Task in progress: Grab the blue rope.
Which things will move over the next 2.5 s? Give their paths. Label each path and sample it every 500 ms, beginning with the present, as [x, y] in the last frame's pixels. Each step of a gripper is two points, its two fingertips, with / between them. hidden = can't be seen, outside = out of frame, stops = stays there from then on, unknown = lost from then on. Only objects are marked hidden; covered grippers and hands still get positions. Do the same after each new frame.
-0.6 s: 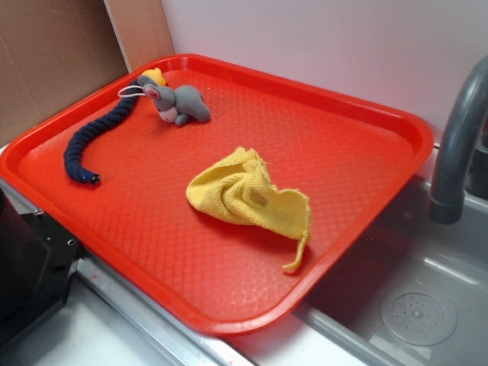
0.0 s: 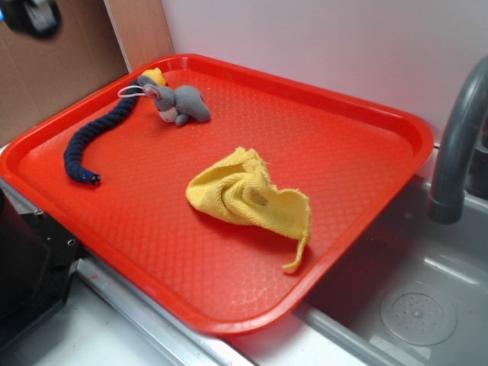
blue rope: [95, 128] [95, 128] [95, 128] [95, 129] [99, 142] [140, 104]
robot's right gripper: [3, 29]/[47, 41] [25, 110]/[85, 109] [49, 154]/[104, 144] [59, 178]/[110, 174] [74, 189]/[100, 189] [121, 113]/[138, 120]

